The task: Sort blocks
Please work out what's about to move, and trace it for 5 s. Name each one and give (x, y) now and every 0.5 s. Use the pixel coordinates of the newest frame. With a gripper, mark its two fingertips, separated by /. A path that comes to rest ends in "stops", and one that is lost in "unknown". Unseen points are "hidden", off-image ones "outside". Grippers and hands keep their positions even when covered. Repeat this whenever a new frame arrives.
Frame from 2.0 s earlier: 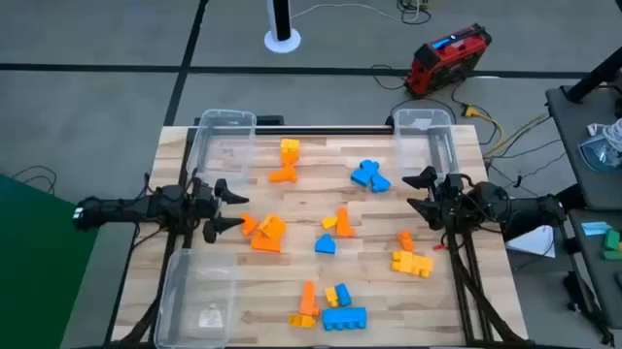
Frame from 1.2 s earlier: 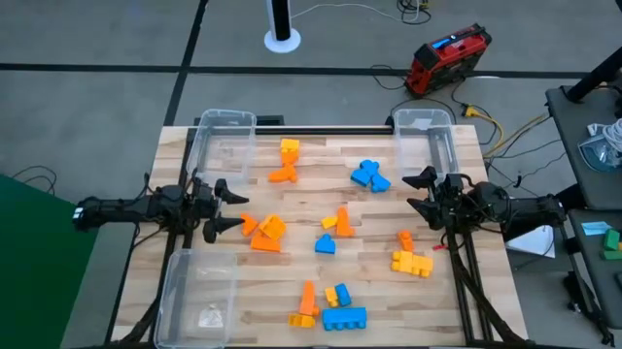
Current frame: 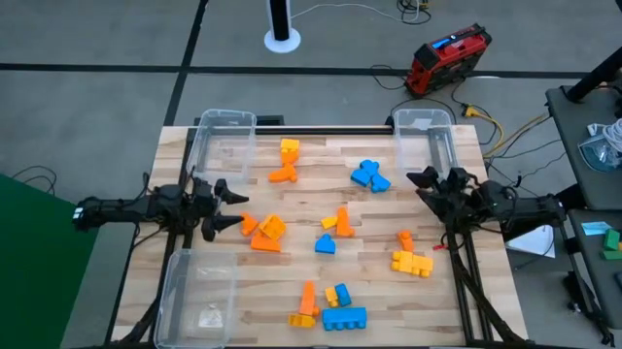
left gripper: (249, 200)/(243, 219) (208, 178)/(197, 207) (192, 143)/(180, 169) (208, 133)/(198, 152) (229, 143)/(217, 149) (259, 157)/(245, 166) (270, 173)/(254, 187) (276, 197)/(259, 212) (279, 212)/(261, 226) (283, 217)/(264, 230) (283, 220)/(266, 231)
right gripper: (406, 174)/(416, 191) (427, 139)/(433, 153) (418, 101)/(407, 113) (407, 100)/(390, 108) (400, 103)/(381, 112) (398, 105)/(380, 114) (386, 117)/(369, 127) (392, 129)/(376, 138) (401, 133)/(385, 141) stops

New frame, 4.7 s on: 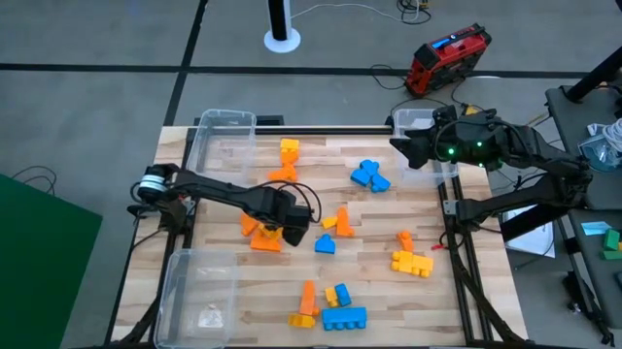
yellow block: (272, 227) (272, 227) (272, 227) (273, 227) (275, 228) (277, 227) (279, 226) (284, 207) (263, 164) (234, 139) (232, 147)
left gripper: (284, 219)/(265, 231) (282, 220)/(266, 232) (281, 222)/(267, 233) (280, 222)/(270, 233) (283, 222)/(273, 233) (285, 221)/(274, 232) (287, 220)/(276, 231) (291, 201)/(279, 212) (270, 157)/(255, 166) (242, 132)/(224, 137) (240, 141)/(222, 146)
right gripper: (404, 132)/(389, 141) (405, 132)/(389, 141) (405, 133)/(390, 142) (407, 128)/(391, 141) (408, 127)/(392, 140) (412, 115)/(398, 125) (417, 100)/(405, 107) (422, 102)/(414, 108) (409, 108)/(402, 113) (400, 110)/(394, 115) (387, 114)/(381, 119)

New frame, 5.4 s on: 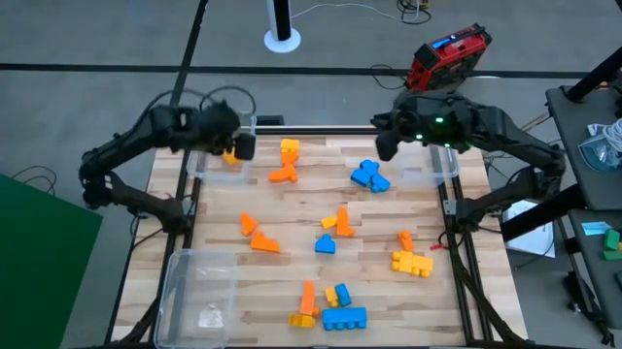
orange L-shaped block: (344, 223) (344, 223) (344, 223) (344, 223) (344, 223) (344, 223) (345, 223) (349, 222) (353, 221) (379, 182) (409, 138)
left gripper: (239, 148)/(220, 153) (245, 162)/(219, 178) (250, 174)/(222, 173) (247, 177)/(229, 161) (245, 177)/(229, 161) (245, 177)/(229, 161) (246, 177)/(230, 160) (246, 176)/(230, 160) (246, 176)/(230, 159) (250, 174)/(234, 159) (255, 172)/(239, 160)
right gripper: (376, 116)/(370, 122) (354, 138)/(343, 149) (342, 171)/(340, 188) (342, 199)/(350, 217) (341, 208)/(354, 224) (339, 213)/(355, 225) (339, 220)/(353, 223) (342, 221)/(356, 220) (346, 220)/(360, 217) (372, 181)/(386, 178) (401, 135)/(416, 133)

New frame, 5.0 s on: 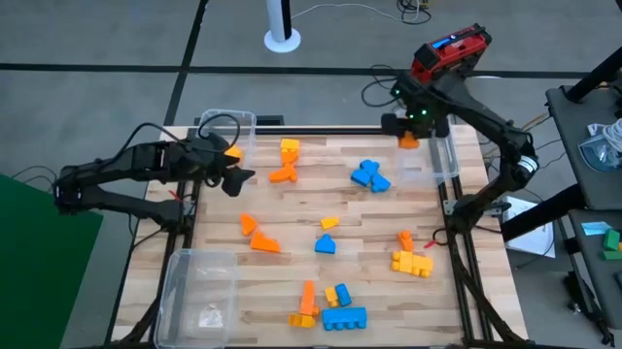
orange L-shaped block: (408, 137) (414, 149) (420, 151) stops
left gripper: (255, 173)/(238, 160) (265, 170)/(248, 157) (279, 186)/(251, 188) (304, 218)/(276, 218) (320, 228)/(303, 243) (325, 233)/(312, 251) (328, 238)/(317, 255) stops
right gripper: (401, 135)/(416, 133) (402, 132)/(424, 129) (399, 132)/(423, 130) (397, 141)/(421, 140) (402, 140)/(425, 139) (405, 143)/(428, 142) (401, 151)/(423, 153) (398, 158)/(419, 161) stops

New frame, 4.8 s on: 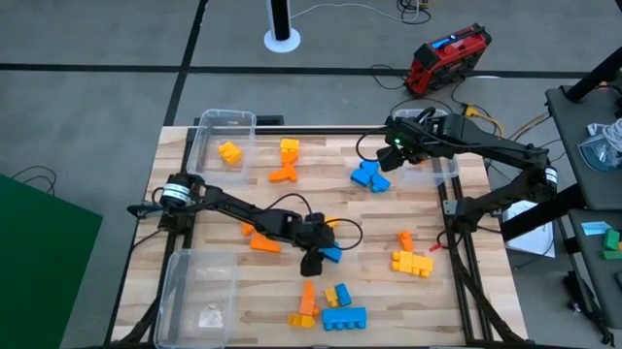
small blue block: (330, 252) (319, 243) (248, 253) hidden hidden (205, 286) stops
left gripper: (331, 244)/(324, 258) (319, 236)/(311, 249) (251, 245)/(239, 259) (225, 268)/(211, 278) (219, 275)/(195, 287) (236, 243)/(209, 266) (269, 203)/(237, 216) (271, 213)/(252, 231) (268, 221)/(253, 242) (270, 225)/(259, 247) (270, 228)/(261, 252)

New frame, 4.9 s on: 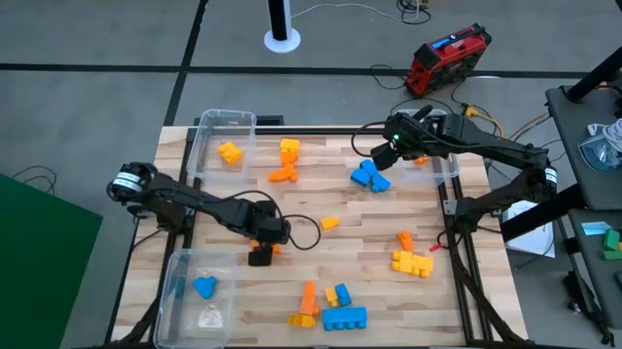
orange stepped block: (264, 242) (264, 243) hidden hidden hidden (317, 189) (320, 188) hidden hidden hidden (396, 145)
left gripper: (270, 228)/(261, 251) (268, 231)/(259, 254) (268, 235)/(262, 251) (274, 237)/(269, 249) (296, 207)/(292, 220) (315, 183)/(312, 196) (318, 182)/(315, 195) (320, 182)/(316, 195) (318, 180)/(315, 196) stops
right gripper: (392, 155)/(413, 158) (392, 155)/(413, 158) (392, 155)/(413, 158) (391, 156)/(412, 159) (371, 166)/(384, 177) (350, 176)/(356, 193) (328, 182)/(334, 196) (326, 179)/(331, 191) (349, 165)/(356, 175) (372, 150)/(380, 158) (394, 138)/(405, 143)

